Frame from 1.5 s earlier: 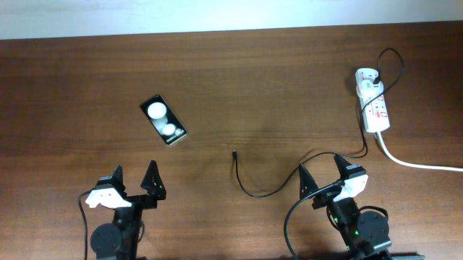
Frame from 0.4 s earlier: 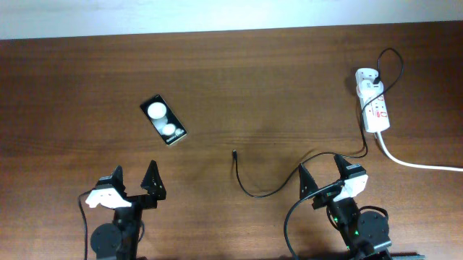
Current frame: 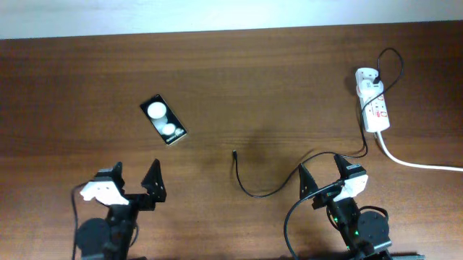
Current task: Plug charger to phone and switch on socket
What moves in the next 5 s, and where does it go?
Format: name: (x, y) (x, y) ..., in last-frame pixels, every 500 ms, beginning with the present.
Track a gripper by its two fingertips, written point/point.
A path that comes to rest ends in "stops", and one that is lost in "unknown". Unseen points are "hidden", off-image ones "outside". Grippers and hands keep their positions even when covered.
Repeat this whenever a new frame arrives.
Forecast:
black smartphone: (163, 120) hidden hidden (163, 120) (163, 121) (162, 123) (160, 128) (159, 129) (207, 124) (244, 131) (246, 126)
robot's left gripper: (123, 163)/(157, 161) (152, 128)/(190, 130) (149, 130)/(186, 123) (151, 128)/(180, 114) (150, 127)/(176, 111) (151, 128)/(171, 116) (148, 135)/(172, 122) (151, 135)/(171, 124) (197, 122)/(219, 115) (239, 135)/(258, 121) (245, 131)/(259, 112)
robot's right gripper: (301, 165)/(335, 156) (301, 165)/(335, 156) (301, 165)/(335, 156) (301, 165)/(335, 156) (301, 165)/(335, 156) (301, 165)/(335, 156) (301, 165)/(335, 156) (301, 165)/(335, 156) (301, 165)/(335, 156) (301, 165)/(335, 156) (288, 171)/(311, 171)

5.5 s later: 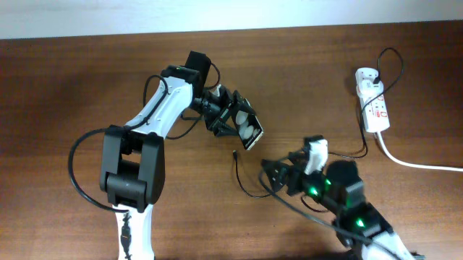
black smartphone: (245, 125) (245, 123) (280, 122) (253, 110) (228, 104) (213, 104) (208, 101) (208, 102) (203, 99) (207, 96) (213, 108)
robot's left gripper: (241, 130)/(256, 112) (240, 128)/(255, 110) (212, 121)/(236, 105) (201, 144)/(225, 145) (204, 113)/(222, 108) (215, 102)/(222, 95) (214, 97)/(215, 95) (212, 100)/(212, 99) (207, 94)/(207, 93) (212, 93)/(212, 92) (217, 104)/(217, 103)
robot's right gripper: (265, 163)/(290, 156) (240, 128)/(254, 126) (280, 123)/(280, 123) (268, 119)/(268, 119) (245, 107)/(245, 107) (231, 114)/(231, 114) (225, 111)/(225, 111) (255, 106)/(255, 108) (262, 126)/(272, 134) (287, 144)/(318, 139) (263, 156)/(293, 148)

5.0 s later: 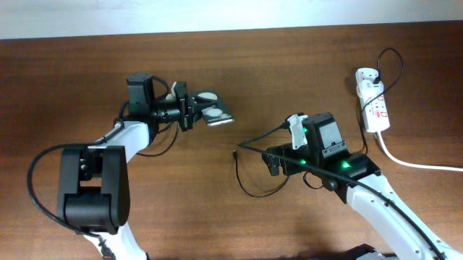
black smartphone: (213, 108) (215, 99) (229, 91) (228, 96) (221, 92) (191, 83) (184, 82) (197, 83) (214, 85) stops
robot's left gripper: (217, 104)/(217, 103) (218, 99)/(218, 98) (235, 90)/(235, 89) (235, 97)/(235, 96) (233, 92)/(233, 91) (189, 77)/(189, 77) (189, 78)/(189, 78) (221, 83)/(221, 83) stops
robot's right gripper: (263, 156)/(293, 148) (266, 163)/(296, 156) (283, 164)/(315, 163) (284, 166)/(315, 165) (280, 165)/(309, 162) (225, 166)/(244, 154) (235, 163)/(235, 163) (243, 147)/(243, 147) (238, 126)/(238, 126) (236, 121)/(236, 121) (239, 119)/(239, 119)

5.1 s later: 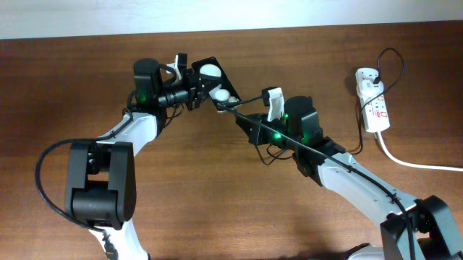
black smartphone: (217, 84) (216, 84) (216, 84) (217, 84) (218, 84) (221, 84) (222, 83) (227, 84) (232, 98) (229, 120) (227, 132)
robot's left gripper: (222, 81)/(222, 80) (221, 80)/(221, 80) (221, 80)/(221, 80) (221, 80)/(221, 80) (223, 80)/(224, 80) (227, 81)/(227, 80) (229, 80)/(229, 80) (229, 79)/(229, 79) (239, 94)/(239, 93) (231, 124)/(232, 124) (214, 130)/(237, 120)
robot's right gripper: (238, 119)/(239, 119) (237, 119)/(237, 119) (237, 119)/(237, 119) (237, 119)/(237, 119) (239, 118)/(239, 118) (240, 119)/(240, 119) (239, 120)/(239, 120) (240, 119)/(240, 119) (270, 133)/(299, 128) (273, 150)/(304, 146) (274, 154)/(304, 150)

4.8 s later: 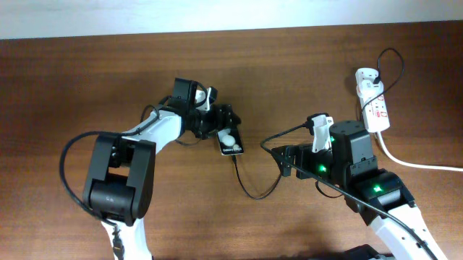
robot's left gripper: (224, 129)/(239, 121) (193, 139)/(218, 125) (175, 100)/(207, 92) (170, 107)/(203, 101) (170, 107)/(203, 101) (170, 107)/(203, 101) (170, 109)/(203, 103) (170, 109)/(203, 103) (170, 109)/(203, 103) (170, 110)/(203, 104) (169, 129)/(202, 121)
robot's right gripper: (274, 152)/(304, 148) (279, 154)/(312, 151) (345, 93)/(380, 104) (409, 93)/(411, 95) (391, 87)/(391, 87) (379, 95)/(379, 95) (375, 100)/(375, 100) (385, 97)/(385, 97) (381, 97)/(381, 97) (377, 98)/(377, 98) (392, 121)/(392, 121)

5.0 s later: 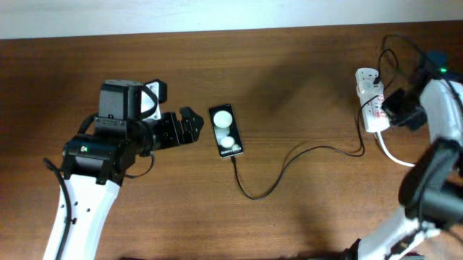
robot's left gripper: (169, 129)/(202, 121) (167, 145)/(201, 136) (167, 145)/(200, 136) (155, 157)/(195, 164) (145, 187)/(184, 199) (132, 192)/(173, 200) (119, 157)/(157, 160) (99, 165)/(133, 155) (101, 173)/(136, 161) stops
robot's right gripper: (392, 121)/(392, 121) (361, 98)/(372, 97) (272, 121)/(297, 114) (285, 166)/(312, 145) (288, 178)/(315, 155) (288, 178)/(315, 154) (287, 178)/(315, 155) (287, 178)/(315, 155) (287, 178)/(315, 155) (294, 175)/(325, 153) (307, 166)/(345, 151)

